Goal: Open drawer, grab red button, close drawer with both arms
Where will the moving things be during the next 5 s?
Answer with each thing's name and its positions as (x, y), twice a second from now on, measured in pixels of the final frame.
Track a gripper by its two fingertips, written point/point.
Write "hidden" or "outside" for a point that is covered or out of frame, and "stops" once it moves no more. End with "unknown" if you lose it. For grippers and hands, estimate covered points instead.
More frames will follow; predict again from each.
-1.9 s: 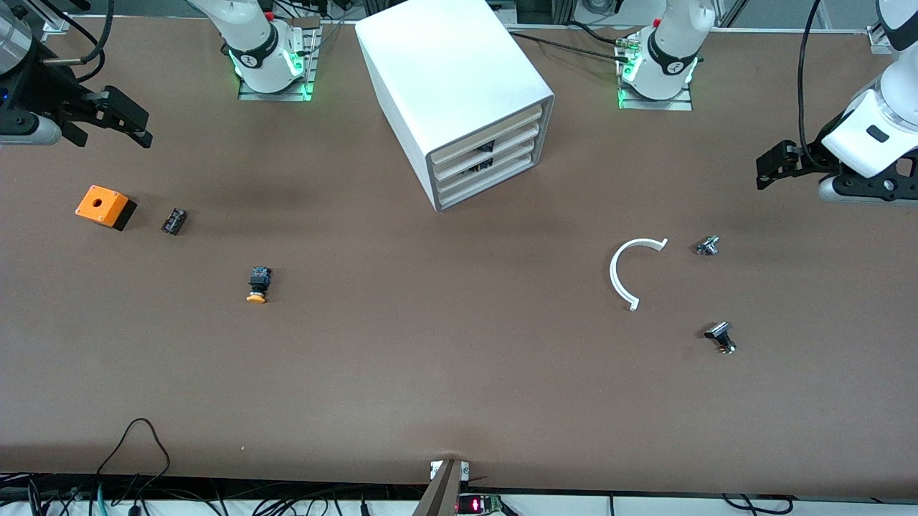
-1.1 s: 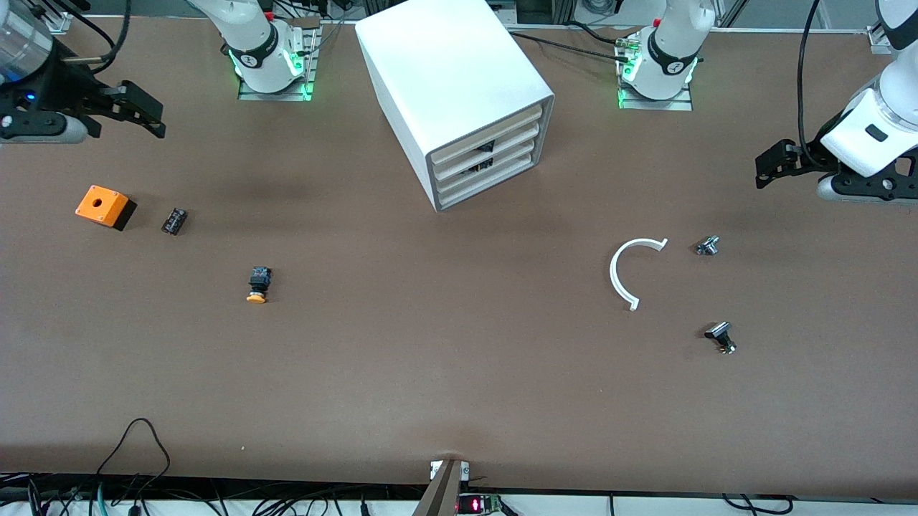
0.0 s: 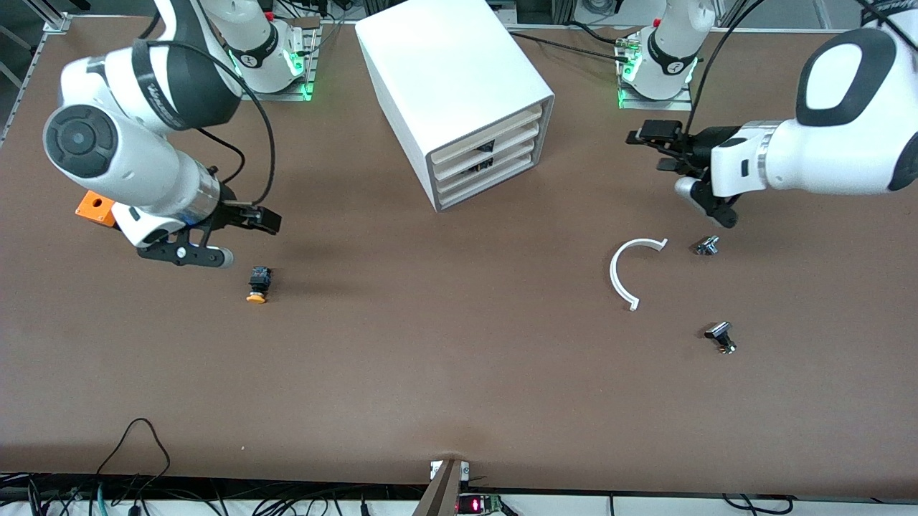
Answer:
red push button: (480, 146) (480, 146) (480, 146) (480, 146) (480, 146) (480, 146) (485, 155) (496, 175) (516, 205) (521, 212) (521, 212)
white drawer: (466, 110) (466, 110) (466, 110) (466, 110) (466, 110) (466, 110) (473, 125) (486, 148) (504, 178) stops
robot's left gripper: (630, 138)/(658, 163) (565, 146)/(578, 172) (534, 149)/(536, 168) (522, 145)/(521, 159) (512, 140)/(512, 153) (507, 139)/(507, 143) (510, 144)/(510, 148) (527, 174)/(527, 178) (551, 208)/(551, 211) (553, 211)/(553, 218) (579, 206)/(584, 225)
robot's right gripper: (224, 223)/(272, 230) (270, 239)/(311, 251) (307, 241)/(345, 259) (343, 241)/(380, 262) (368, 246)/(403, 271) (391, 246)/(424, 274) (411, 248)/(442, 279) (437, 250)/(466, 281) (480, 243)/(508, 273) (509, 223)/(537, 251) (514, 214)/(529, 250)

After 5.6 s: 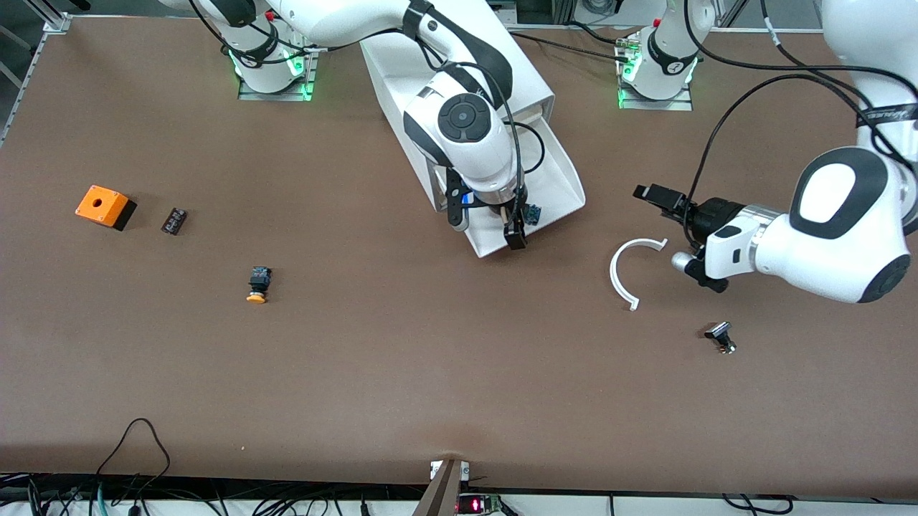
red push button: (521, 212) (521, 212) (521, 212) (512, 214) (481, 223) (404, 252) (328, 280) (302, 291) stops
white drawer: (508, 183) (508, 183) (508, 183) (508, 183) (508, 183) (508, 183) (508, 183) (508, 183) (501, 173) (492, 159) (481, 142)
robot's left gripper: (634, 191)/(659, 209) (670, 194)/(710, 208) (707, 200)/(757, 214) (704, 217)/(756, 222) (657, 250)/(705, 244) (599, 259)/(640, 244) (557, 256)/(591, 239) (532, 250)/(564, 233) (518, 236)/(551, 220) (506, 222)/(540, 207) (495, 202)/(530, 188)
robot's right gripper: (518, 203)/(522, 243) (523, 196)/(527, 234) (527, 203)/(530, 224) (527, 198)/(531, 215) (492, 211)/(504, 225) (405, 240)/(423, 247) (320, 266)/(339, 266) (295, 279)/(312, 277) (279, 286)/(295, 284) (291, 288)/(308, 287) (271, 297)/(309, 294)

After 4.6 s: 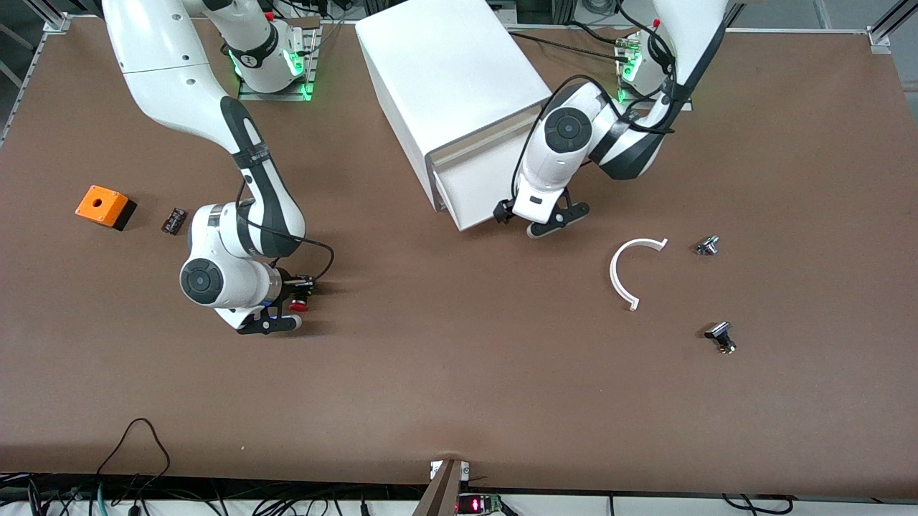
white drawer: (491, 158) (480, 140) (469, 117) (466, 111) stops
robot's left gripper: (505, 219)/(539, 204) (495, 201)/(530, 187) (487, 185)/(522, 172) (482, 173)/(517, 161) (482, 172)/(517, 160) (488, 174)/(524, 160) (548, 210)/(591, 201) (649, 225)/(700, 224) (751, 200)/(813, 208) (780, 180)/(846, 185) (776, 181)/(838, 185)
robot's right gripper: (290, 288)/(310, 287) (268, 298)/(306, 295) (219, 291)/(263, 288) (158, 246)/(208, 245) (124, 190)/(178, 189) (106, 160)/(163, 164) (108, 151)/(165, 156) (107, 187)/(162, 192) (104, 184)/(161, 187) (98, 182)/(157, 185) (91, 179)/(150, 181)

